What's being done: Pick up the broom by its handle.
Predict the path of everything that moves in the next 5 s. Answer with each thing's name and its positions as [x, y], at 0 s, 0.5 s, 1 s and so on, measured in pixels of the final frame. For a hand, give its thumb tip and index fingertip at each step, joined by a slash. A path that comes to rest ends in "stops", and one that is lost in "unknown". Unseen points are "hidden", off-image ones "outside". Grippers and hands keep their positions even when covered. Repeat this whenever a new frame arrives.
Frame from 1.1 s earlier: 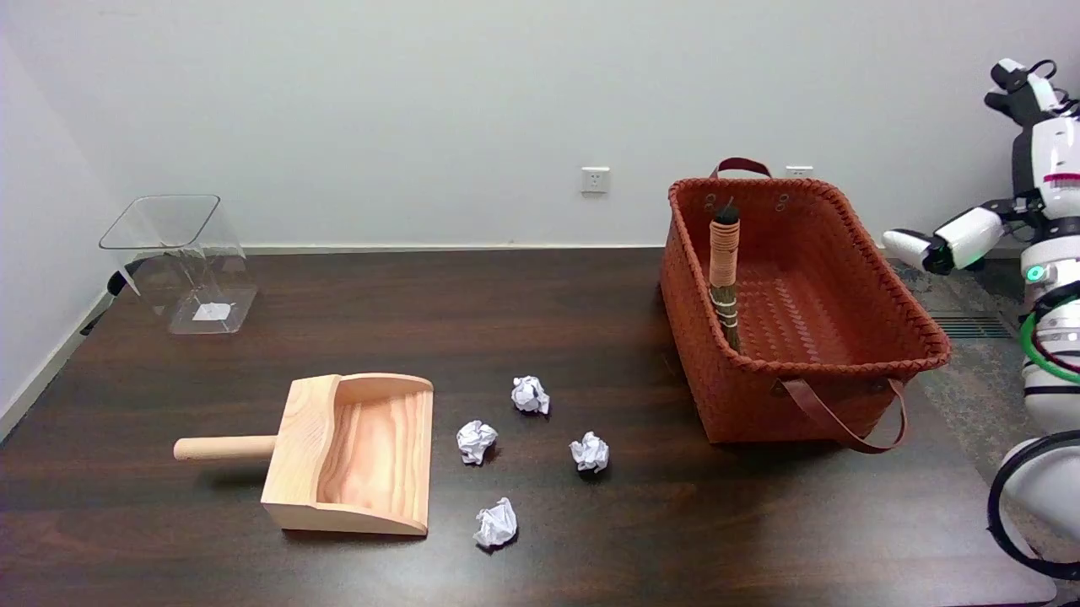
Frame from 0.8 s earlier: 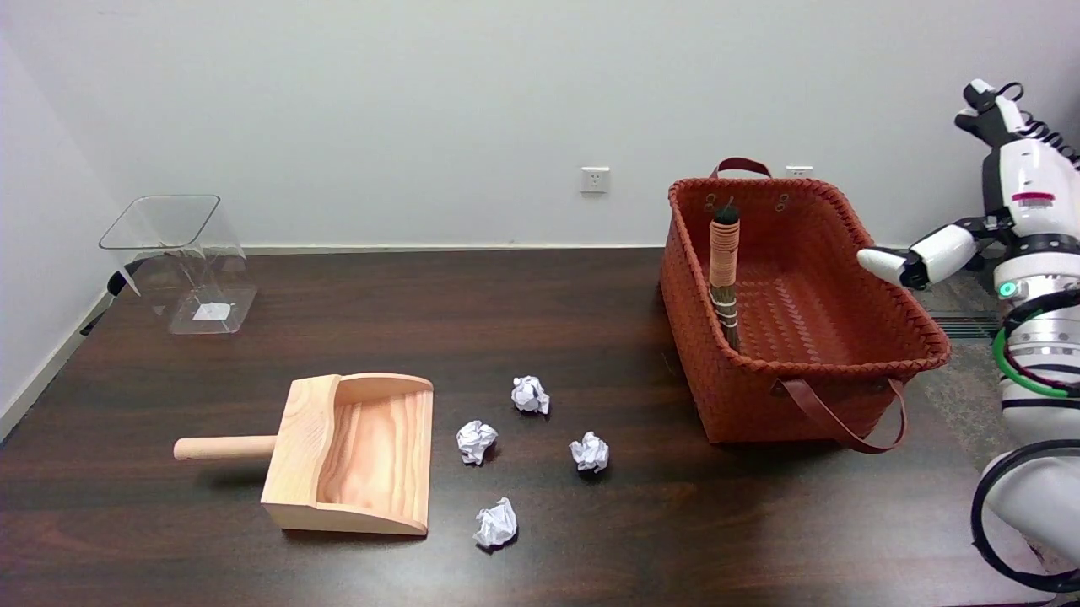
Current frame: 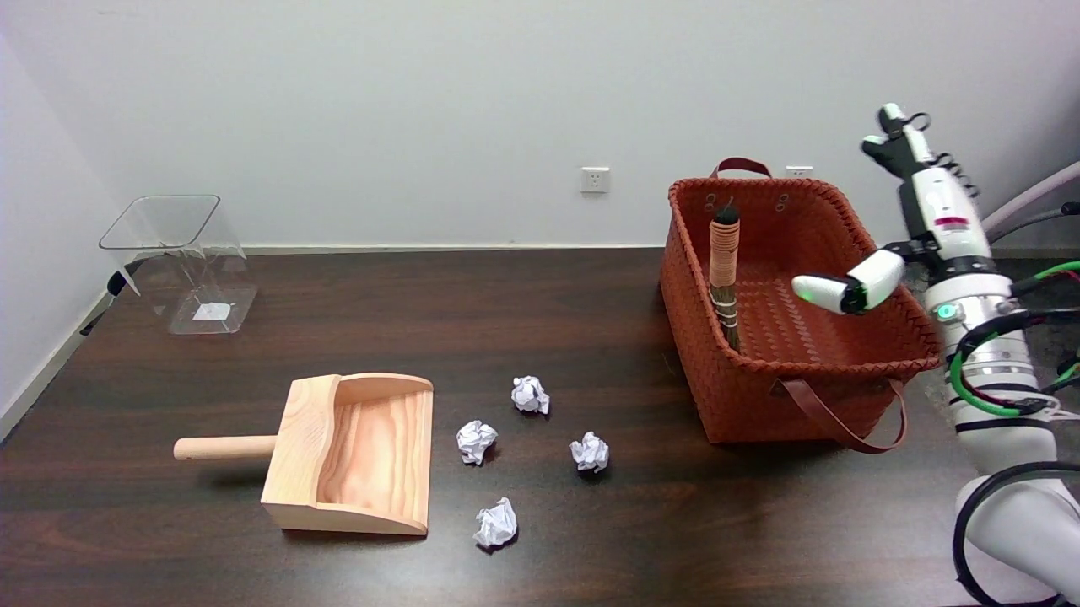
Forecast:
small straw broom with wrapped handle: [726, 317] [726, 317] [726, 317] [726, 317] [726, 317] [727, 317] [733, 319] [738, 320] [745, 321] [758, 322] [769, 313]
white five-fingered robot hand: [796, 285]/[884, 110] [729, 307]/[776, 133] [700, 315]/[727, 148] [684, 320]/[705, 159] [670, 315]/[701, 163] [663, 303]/[696, 173] [669, 290]/[689, 193] [676, 277]/[683, 213] [680, 266]/[685, 237] [690, 251]/[703, 246] [700, 228]/[717, 230]

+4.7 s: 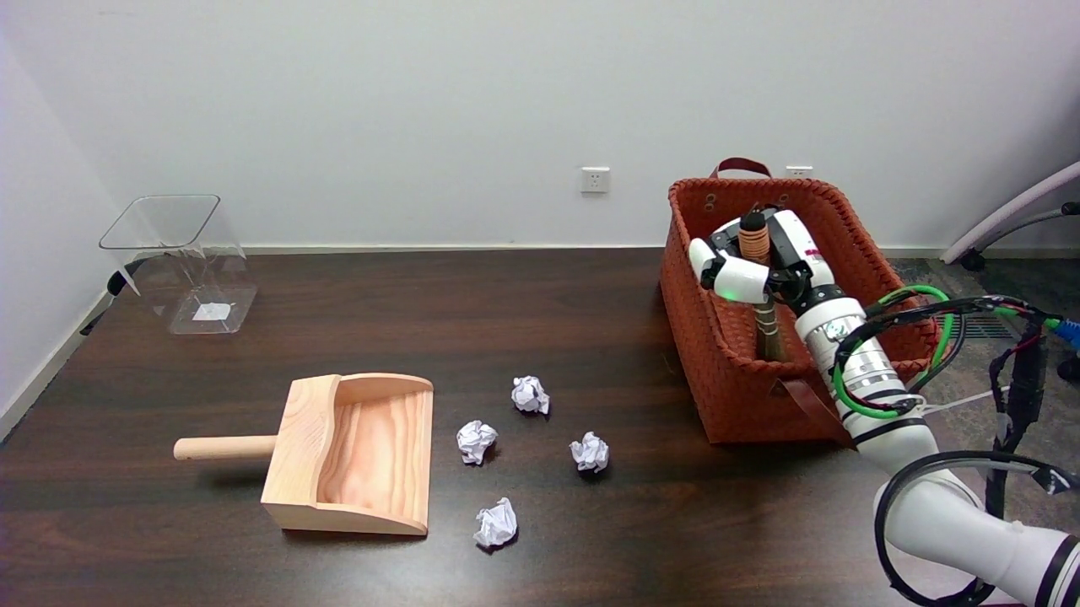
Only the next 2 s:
small straw broom with wrapped handle: [764, 322] [772, 306] [775, 272] [756, 193] [709, 137]
white five-fingered robot hand: [695, 244]/[712, 246] [703, 217]/[721, 219] [707, 172]/[725, 173] [691, 79]/[708, 82] [638, 14]/[656, 18]

